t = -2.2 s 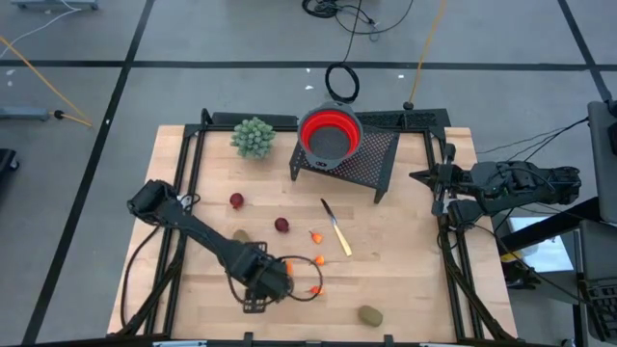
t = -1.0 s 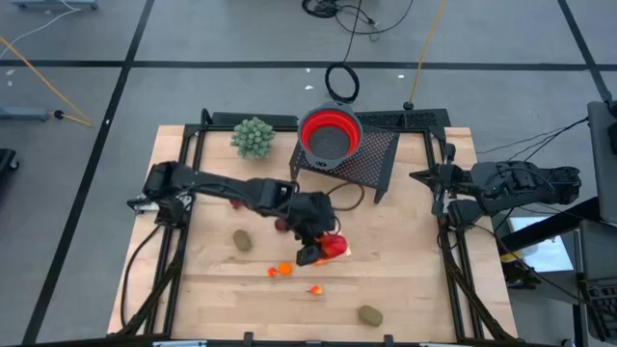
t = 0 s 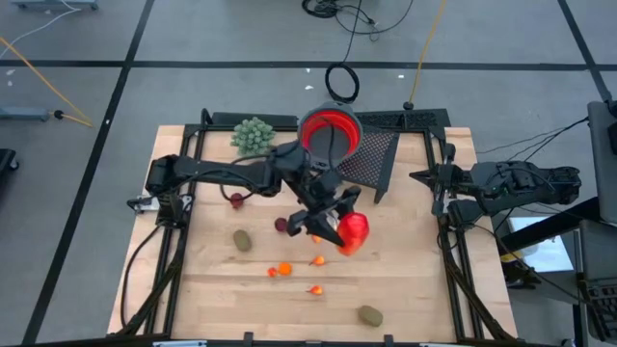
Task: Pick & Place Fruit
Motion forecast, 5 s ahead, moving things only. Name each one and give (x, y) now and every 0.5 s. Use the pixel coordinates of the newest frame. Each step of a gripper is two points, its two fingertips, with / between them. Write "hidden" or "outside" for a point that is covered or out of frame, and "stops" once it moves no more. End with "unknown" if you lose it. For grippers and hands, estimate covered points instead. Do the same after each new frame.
red-orange mango: (352, 233) (350, 229) (368, 209) (373, 205) (370, 209) (348, 216) (322, 198) (295, 179) (295, 157) (301, 133) (308, 112)
robot's left gripper: (360, 234)/(344, 244) (360, 230)/(342, 240) (375, 210)/(366, 214) (380, 203)/(377, 202) (372, 216)/(374, 218) (344, 222)/(352, 227) (306, 215)/(316, 223) (286, 180)/(298, 188) (287, 155)/(298, 163) (297, 133)/(308, 142) (307, 111)/(316, 120)
robot's right gripper: (409, 175)/(409, 175) (409, 175)/(409, 175) (409, 175)/(409, 175) (409, 175)/(409, 175) (409, 175)/(409, 175) (409, 175)/(409, 175) (409, 175)/(409, 175) (411, 184)/(411, 184) (412, 192)/(412, 192) stops

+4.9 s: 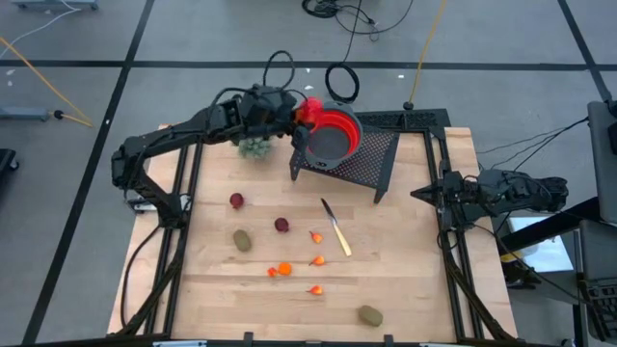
red-orange mango: (306, 115) (317, 107) (324, 106) (328, 110) (327, 118) (325, 122) (323, 123) (325, 127) (325, 128) (326, 128) (327, 133)
robot's left gripper: (305, 113)/(315, 122) (314, 106)/(323, 115) (322, 103)/(331, 112) (327, 108)/(337, 116) (328, 115)/(337, 123) (321, 123)/(330, 132) (320, 124)/(330, 133) (322, 129)/(331, 137) stops
robot's right gripper: (411, 193)/(411, 193) (401, 193)/(401, 193) stops

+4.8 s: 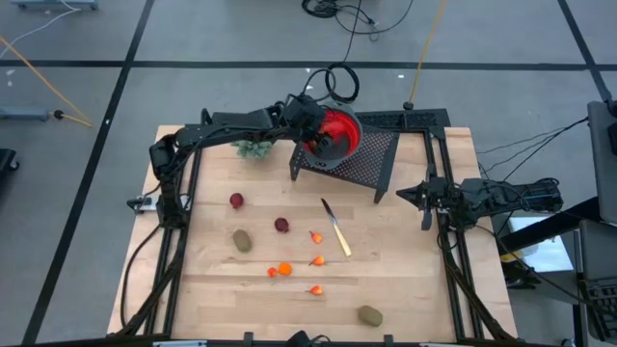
robot's left gripper: (322, 126)/(333, 137) (325, 116)/(335, 126) (313, 142)/(314, 144) (277, 182)/(277, 182) (261, 202)/(261, 202) (241, 221)/(245, 223) (233, 233)/(244, 237) (231, 233)/(245, 238) (233, 236)/(247, 236) (230, 238)/(246, 235) (230, 236)/(252, 230)

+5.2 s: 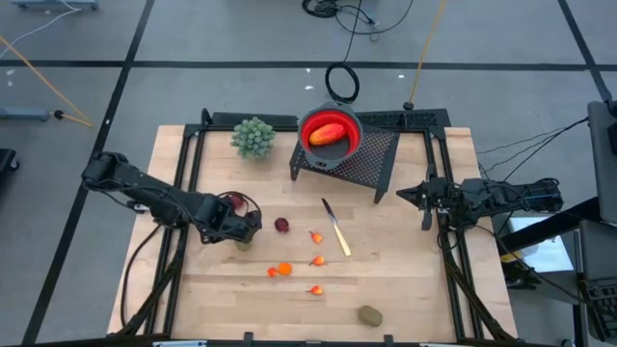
brown kiwi: (242, 240) hidden hidden hidden hidden hidden hidden (293, 207) (299, 198) stops
robot's left gripper: (230, 235)/(252, 229) (228, 243)/(251, 239) (229, 243)/(251, 240) (237, 242)/(249, 241) (235, 241)/(247, 240) (249, 229)/(260, 228) (286, 218)/(294, 219) (301, 206)/(307, 206) (307, 195)/(311, 194) stops
robot's right gripper: (397, 192)/(397, 192) (397, 192)/(397, 192) (397, 192)/(397, 192) (397, 191)/(397, 191) (399, 184)/(399, 184) (385, 189)/(385, 189) (372, 197)/(372, 197) (358, 198)/(358, 198) (343, 203)/(343, 195) (328, 207)/(328, 186) (317, 210)/(316, 182)

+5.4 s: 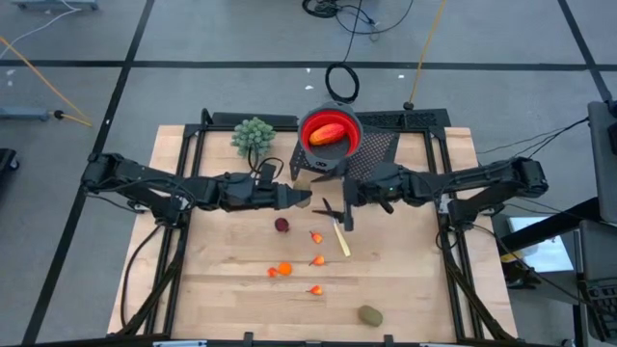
brown kiwi: (302, 194) (301, 194) (301, 195) (301, 194) (301, 192) (303, 191) (309, 194) (310, 194) (311, 194) stops
robot's left gripper: (309, 192)/(313, 192) (308, 193)/(312, 193) (308, 193)/(312, 193) (308, 192)/(312, 193) (308, 189)/(312, 189) (309, 189)/(313, 189) (318, 194)/(321, 194) (318, 194)/(321, 193) (318, 192)/(321, 192) (318, 191)/(321, 191) (317, 180)/(323, 181)

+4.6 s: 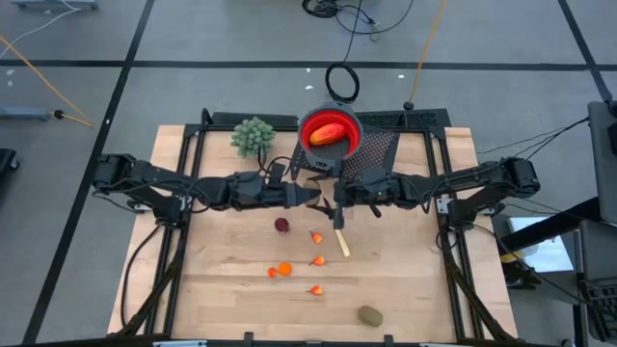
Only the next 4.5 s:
brown kiwi: (311, 193) (315, 194) (348, 196) (381, 199) (391, 195) (393, 192) (392, 194) (386, 194) (372, 184) (362, 173)
robot's left gripper: (318, 190)/(322, 190) (317, 178)/(323, 179) (311, 155)/(318, 158) (308, 162)/(317, 170) (309, 155)/(317, 164) (295, 154)/(304, 165) (270, 166)/(282, 178) (270, 177)/(274, 194) (253, 176)/(253, 193) (250, 180)/(250, 196)
robot's right gripper: (306, 205)/(307, 182) (311, 203)/(312, 180) (333, 194)/(335, 171) (384, 207)/(369, 184) (407, 204)/(386, 180) (403, 202)/(382, 180) (401, 204)/(381, 181) (394, 204)/(375, 181) (381, 200)/(362, 177) (358, 145)/(349, 134)

